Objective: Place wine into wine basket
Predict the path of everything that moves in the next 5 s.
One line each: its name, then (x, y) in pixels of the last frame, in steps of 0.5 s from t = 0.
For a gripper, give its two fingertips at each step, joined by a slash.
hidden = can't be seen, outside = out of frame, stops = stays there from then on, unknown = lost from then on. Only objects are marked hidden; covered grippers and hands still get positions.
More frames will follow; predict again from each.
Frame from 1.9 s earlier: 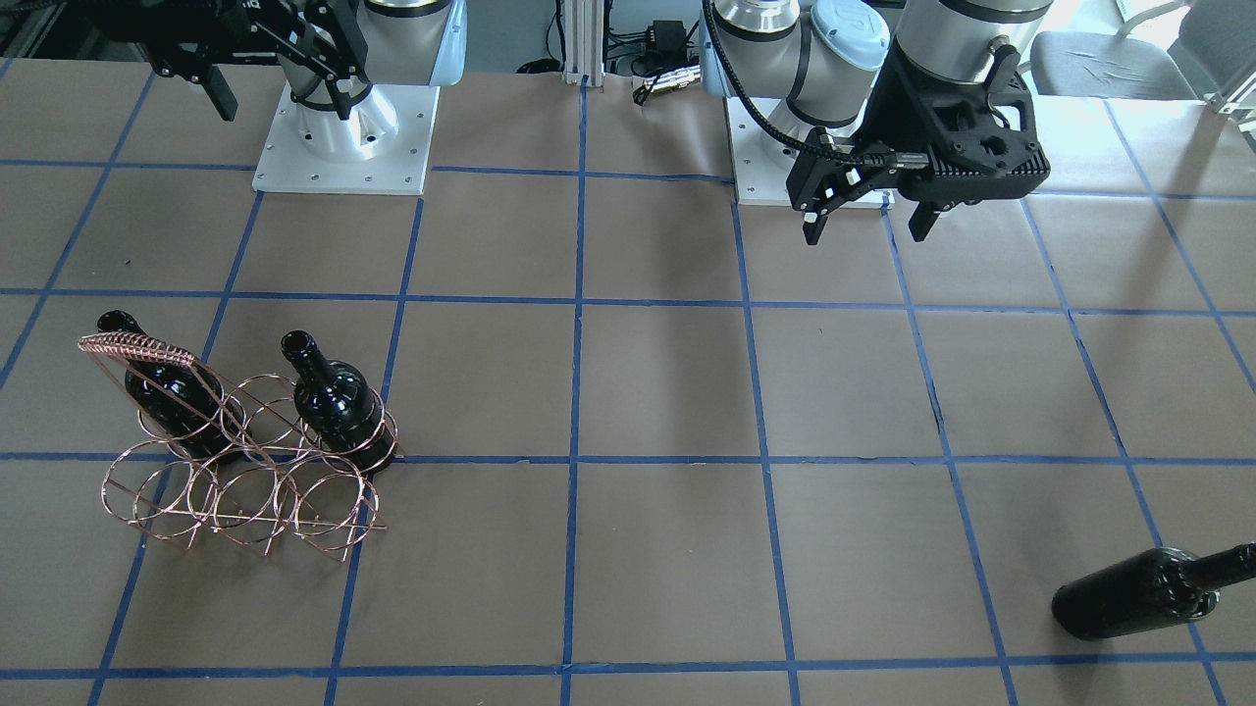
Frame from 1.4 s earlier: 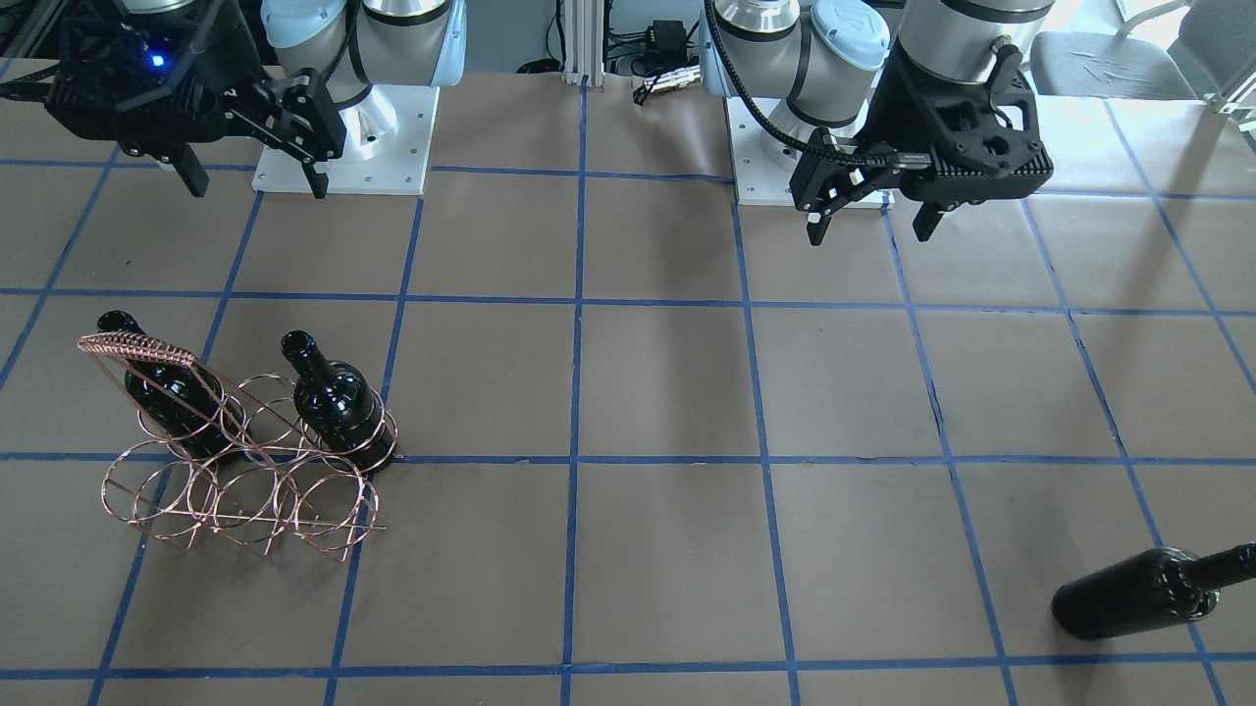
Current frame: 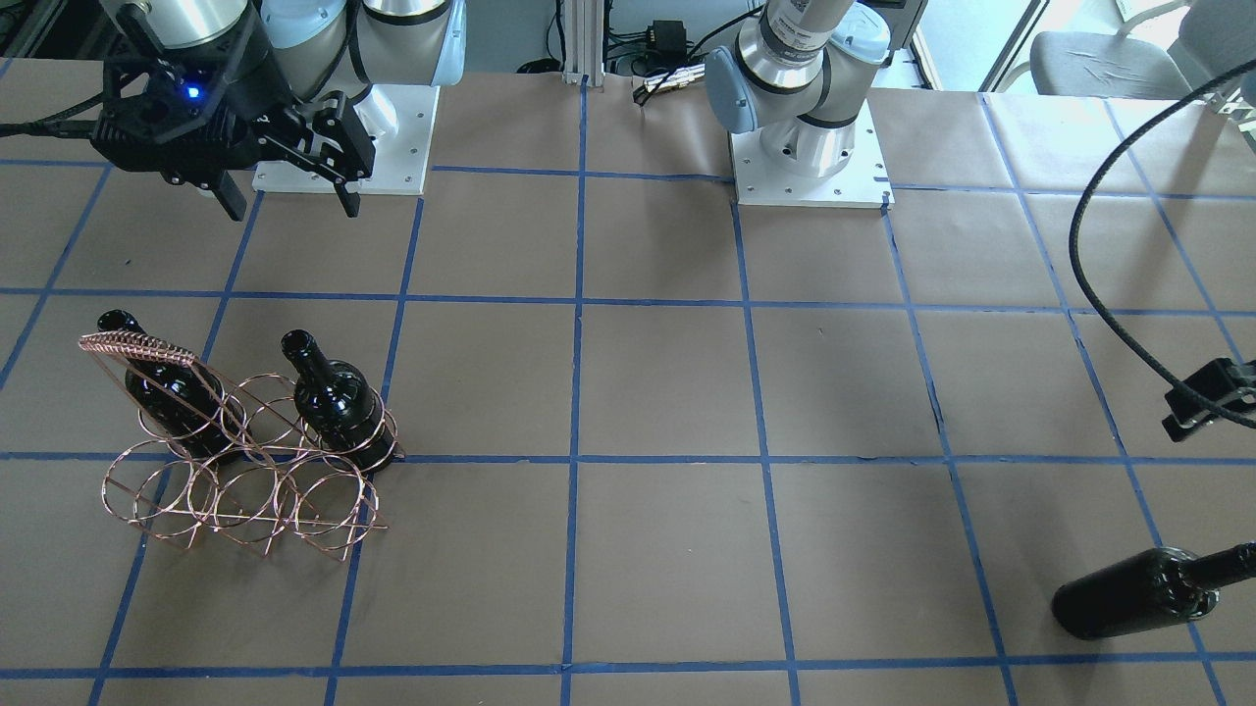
dark wine bottle: (1140, 592) (1140, 592) (1140, 592) (1140, 592) (1141, 592) (1145, 586) (1085, 571) (990, 520) (848, 427) (760, 409) (698, 396)
robot's left gripper: outside/(1170, 423) outside/(1211, 515) outside/(1199, 546) outside/(1182, 561) (1247, 576)/(1172, 571) (1239, 576)/(1206, 574) (1224, 559)/(1190, 557) (1061, 513)/(1029, 514) (889, 386)/(861, 392) (757, 343)/(728, 348) (727, 358)/(698, 362)

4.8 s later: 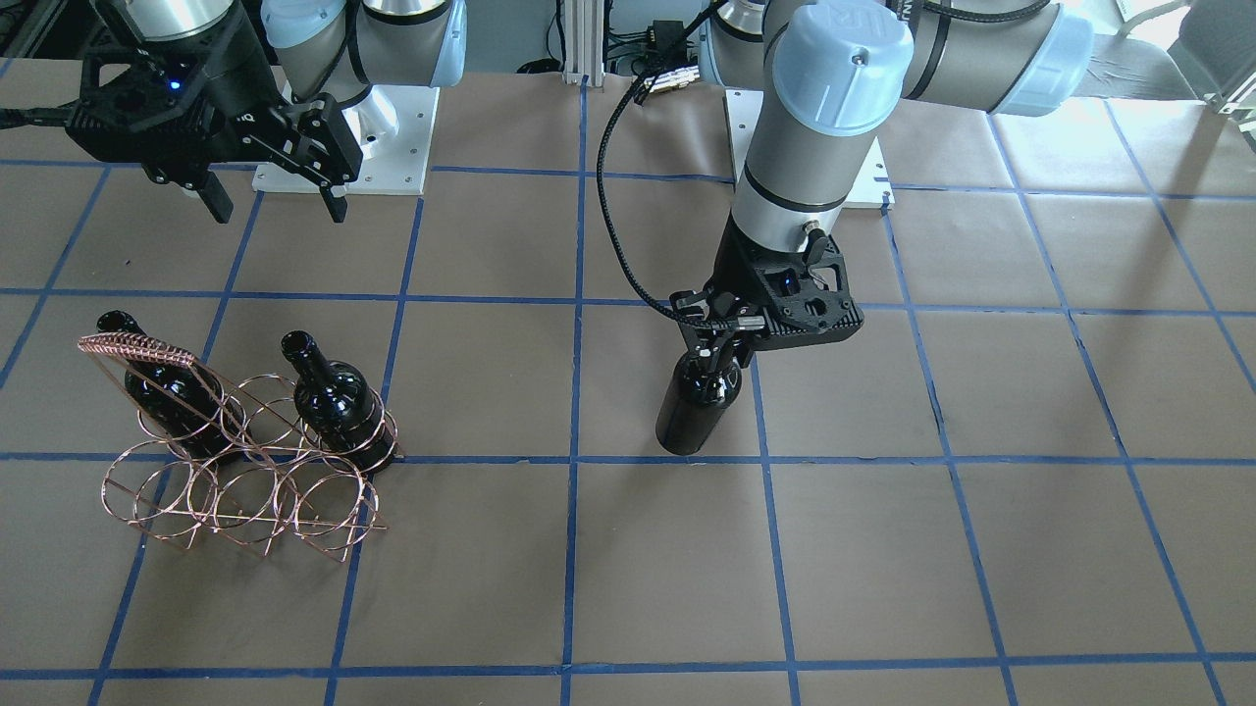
robot's left gripper: (738, 358)/(709, 362) (708, 354)/(678, 356) (718, 356)/(689, 359) (721, 356)/(690, 360) (767, 347)/(685, 359) (898, 302)/(809, 319) (937, 214)/(843, 226) (972, 207)/(879, 217) (1107, 199)/(1018, 215) (1125, 195)/(1038, 212) (1120, 191)/(1034, 208)
robot's right gripper: (337, 221)/(228, 221) (339, 223)/(231, 223) (340, 216)/(231, 213) (341, 204)/(233, 199) (342, 201)/(234, 196) (416, 175)/(313, 171) (572, 177)/(475, 170) (676, 249)/(582, 243) (722, 311)/(629, 307) (739, 347)/(651, 344) (744, 344)/(659, 340)

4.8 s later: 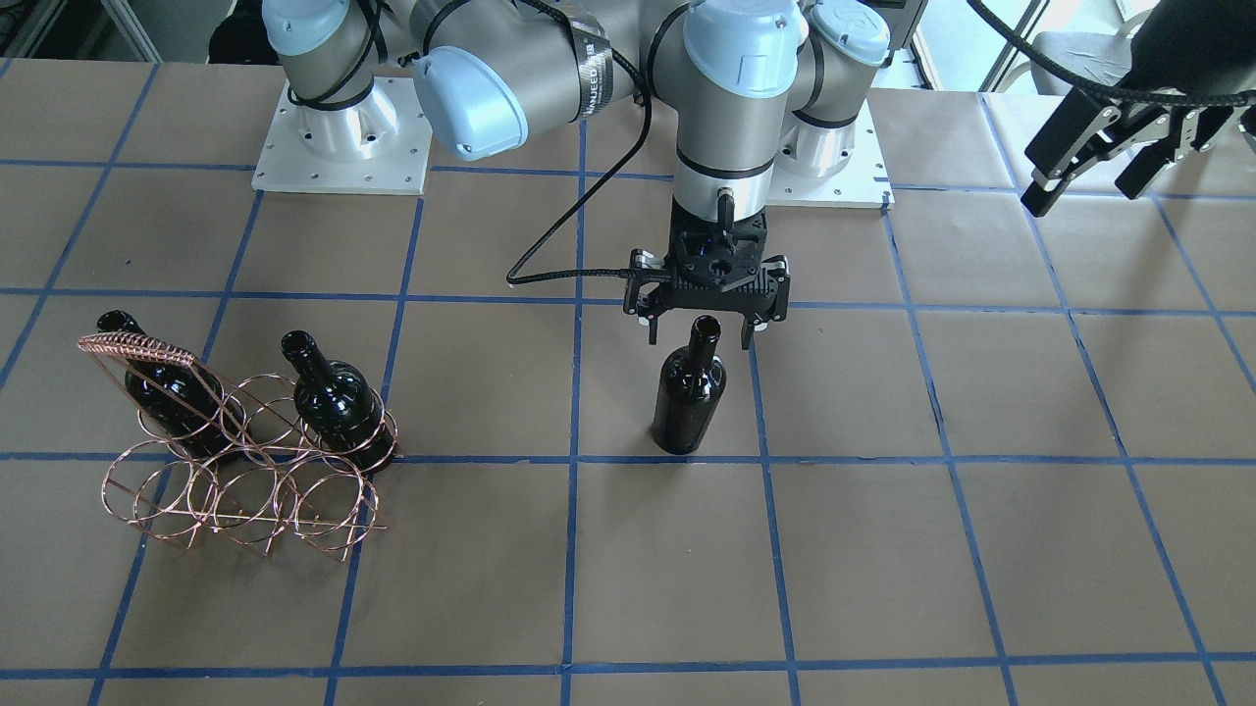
dark wine bottle: (689, 394) (689, 394) (689, 394) (689, 394) (689, 394) (687, 395) (684, 396) (609, 345) (491, 264) (367, 268) (243, 275)
robot's left gripper: (1121, 192)/(1034, 209) (1117, 190)/(1031, 207) (1113, 186)/(1026, 202) (1109, 182)/(1022, 198) (1102, 178)/(1015, 194) (1100, 176)/(1013, 191) (1098, 174)/(1012, 189) (1098, 173)/(1012, 189) (1092, 173)/(1006, 189) (1090, 174)/(1004, 190) (1077, 180)/(991, 195)
robot's right gripper: (741, 348)/(656, 344) (742, 343)/(666, 340) (722, 348)/(685, 346) (724, 347)/(685, 345) (742, 351)/(685, 348) (731, 359)/(680, 357) (706, 363)/(676, 362) (688, 342)/(656, 340) (505, 221)/(469, 215) (311, 172)/(272, 164) (187, 205)/(148, 198)

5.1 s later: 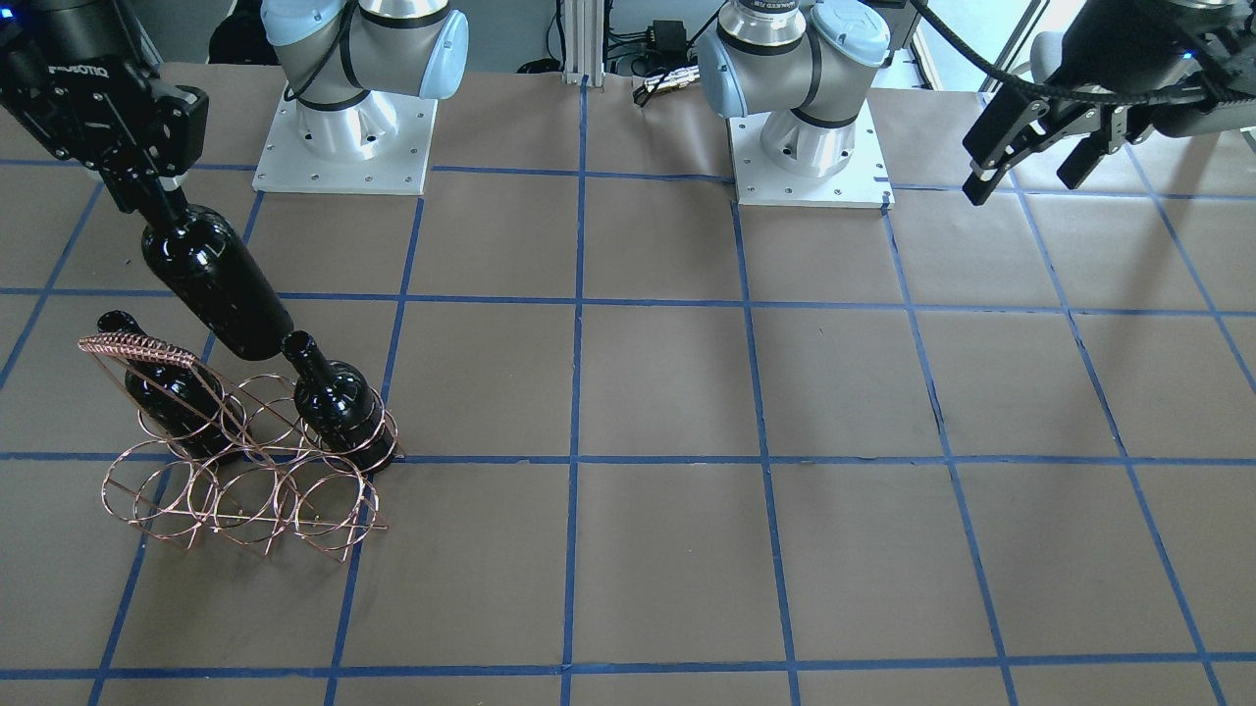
dark wine bottle: (212, 277) (199, 323) (194, 355) (203, 361) (212, 366) (220, 372) (227, 378) (236, 388) (246, 398) (252, 405) (253, 407)
robot's left gripper: (1057, 182)/(971, 198) (949, 200)/(856, 220) (905, 262)/(808, 272) (905, 275)/(807, 284) (906, 270)/(808, 280) stops
robot's right gripper: (168, 221)/(128, 216) (131, 270)/(90, 268) (126, 308)/(86, 305) (137, 325)/(100, 320) (147, 328)/(110, 323) (154, 330)/(117, 325) (163, 342)/(127, 337) (177, 356)/(142, 351) (191, 375)/(157, 371) (203, 389)/(171, 385) (212, 388)/(163, 381)

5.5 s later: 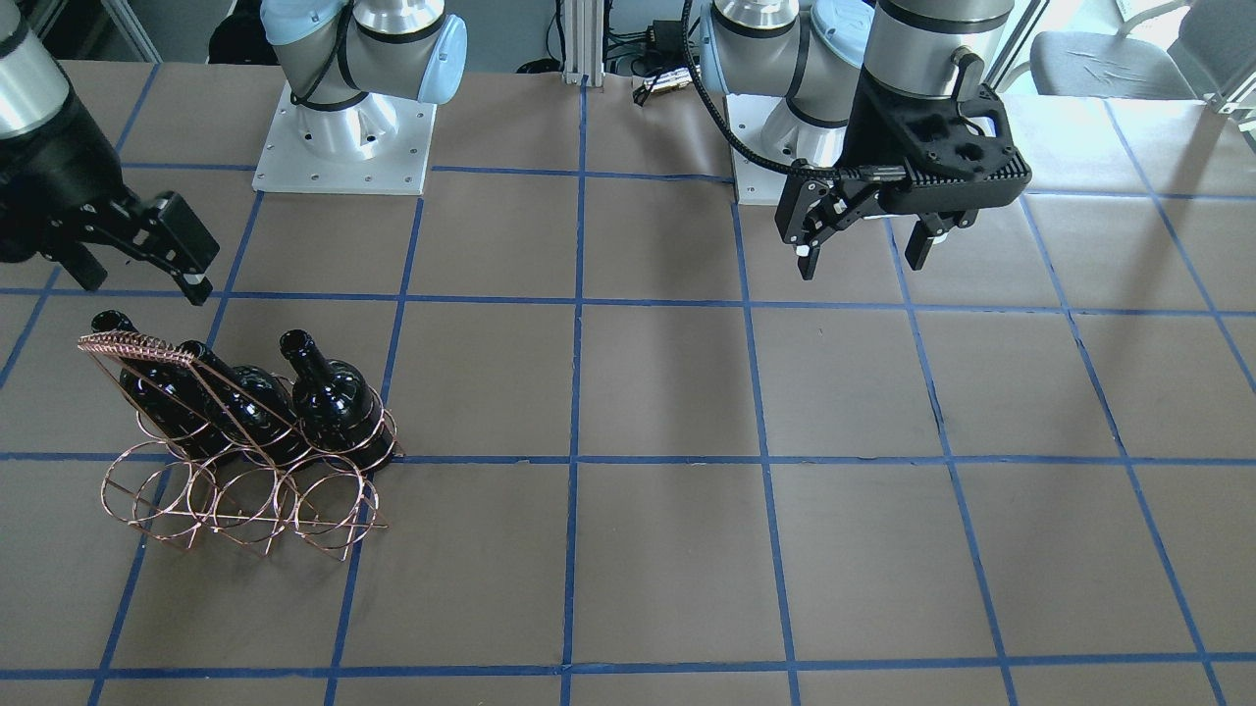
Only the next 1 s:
robot's right gripper: (197, 304)/(96, 290) (240, 190)/(136, 182) (309, 159)/(200, 156)

